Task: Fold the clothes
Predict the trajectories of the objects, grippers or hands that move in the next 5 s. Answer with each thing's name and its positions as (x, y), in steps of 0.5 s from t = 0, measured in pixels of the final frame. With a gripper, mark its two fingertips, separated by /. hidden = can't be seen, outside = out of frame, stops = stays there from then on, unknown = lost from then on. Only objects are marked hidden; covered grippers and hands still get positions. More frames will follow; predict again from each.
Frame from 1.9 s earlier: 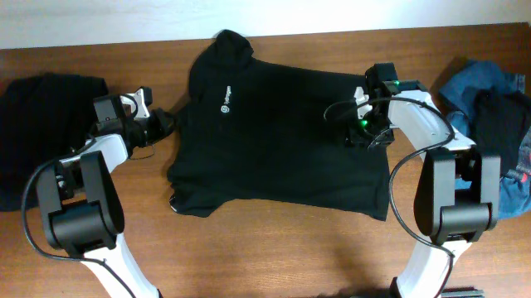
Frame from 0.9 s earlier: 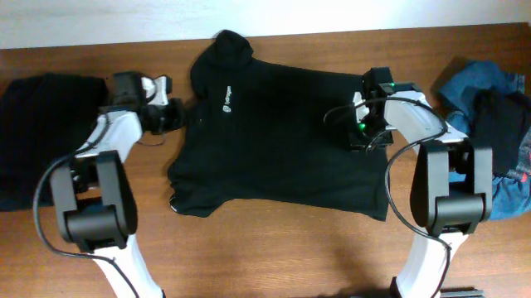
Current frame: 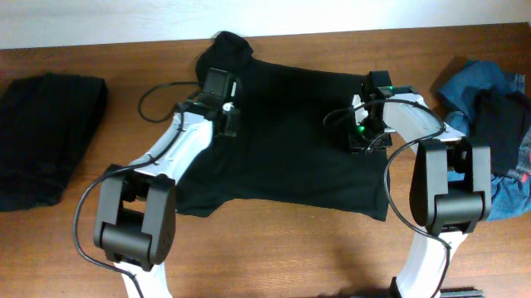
robot's left gripper: (221, 119)/(221, 119) (239, 127)/(248, 130) (224, 119)/(246, 127) (180, 114)/(207, 109) (194, 142)/(209, 138) (185, 147)/(209, 147) (203, 158)/(221, 158) (193, 157)/(196, 157) (174, 156)/(179, 155) (152, 129)/(182, 128) (188, 115)/(211, 115)

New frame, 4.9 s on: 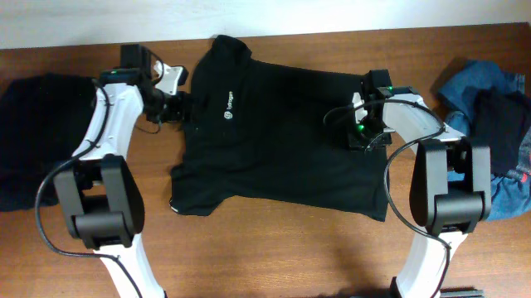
black T-shirt with white logo: (275, 136) (275, 136) (273, 136) (262, 136) (252, 136) stops
robot's left gripper: (182, 115)/(205, 114) (188, 122)/(211, 125) (178, 124)/(199, 126) (160, 126)/(182, 128) (139, 130)/(168, 129) (134, 113)/(166, 109) (145, 107)/(182, 100) (145, 107)/(183, 100) (152, 125)/(187, 118) (167, 128)/(203, 125) (176, 188)/(210, 184)
robot's right gripper: (350, 148)/(363, 147) (350, 148)/(363, 147) (344, 148)/(368, 146) (342, 150)/(373, 147) (344, 145)/(379, 142) (346, 141)/(382, 138) (346, 142)/(382, 139) (350, 145)/(387, 143) (365, 151)/(408, 155) (371, 171)/(415, 179) (359, 194)/(399, 203)

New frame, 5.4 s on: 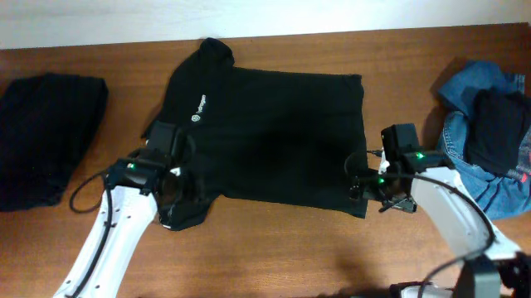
robot's left gripper: (161, 199)/(200, 190) (153, 221)/(192, 208) (159, 223)/(197, 210) (161, 222)/(199, 210) (161, 221)/(199, 208) (161, 221)/(199, 208) (161, 221)/(199, 208) (162, 221)/(199, 208) (174, 217)/(189, 212) stops
robot's right gripper: (354, 192)/(391, 201) (351, 191)/(387, 199) (350, 187)/(386, 196) (351, 188)/(387, 197) (353, 187)/(385, 199) (359, 191)/(384, 200) (355, 194)/(380, 199) (343, 193)/(369, 196) (344, 198)/(368, 202) (345, 200)/(370, 207) (357, 208)/(359, 208)

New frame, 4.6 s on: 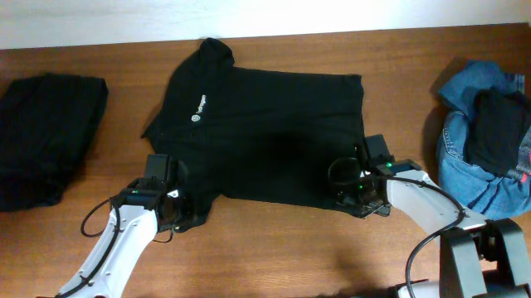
black T-shirt with white logo: (251, 136) (251, 136) (251, 136) (253, 135) (256, 133) (258, 130) (258, 126) (258, 125) (257, 121) stops
robot's left gripper: (174, 217)/(190, 212) (176, 216)/(188, 212) (182, 210)/(182, 210) (183, 185)/(183, 185) (179, 169)/(179, 169) (160, 162)/(160, 162) (159, 154)/(159, 154) (159, 149)/(159, 149) (153, 147)/(153, 147) (148, 145)/(148, 145) (150, 144)/(150, 144)
robot's right gripper: (344, 201)/(370, 208) (357, 208)/(358, 208) (357, 208)/(358, 208) (360, 215)/(360, 215) (359, 199)/(359, 199) (376, 193)/(376, 193) (375, 181)/(375, 181) (374, 172)/(374, 172) (374, 162)/(374, 163) (374, 153)/(374, 153) (374, 146)/(374, 146)

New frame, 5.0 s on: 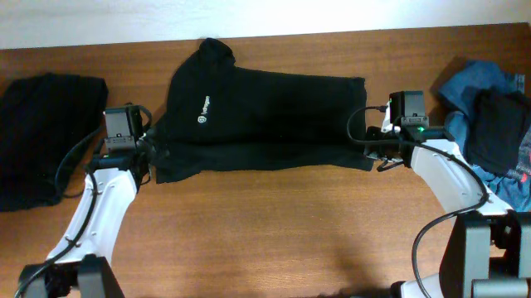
robot's left gripper: (150, 144)/(150, 144) (148, 140)/(149, 139) (150, 144)/(154, 143) (168, 159)/(185, 154) (191, 176)/(212, 166) (193, 179)/(212, 167) (193, 176)/(208, 165) (204, 161)/(206, 160) (203, 138)/(205, 137) (191, 115)/(202, 108) (196, 131)/(196, 131)
robot's right gripper: (374, 146)/(374, 146) (369, 153)/(372, 154) (352, 143)/(385, 150) (354, 156)/(389, 163) (356, 153)/(392, 161) stops

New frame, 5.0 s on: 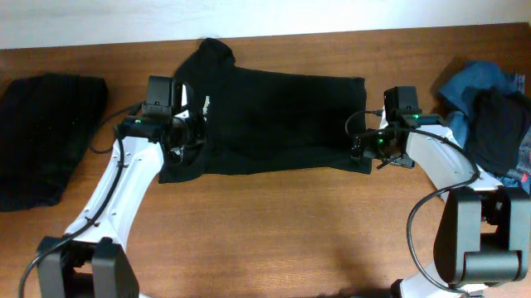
robot's left gripper: (196, 131)/(196, 131) (207, 155)/(207, 155) (197, 167)/(211, 166) (192, 155)/(207, 156) (190, 155)/(207, 159) (200, 156)/(200, 156) (193, 137)/(193, 137) (184, 107)/(209, 119) (170, 114)/(206, 124) (171, 132)/(194, 139) (177, 136)/(195, 143)

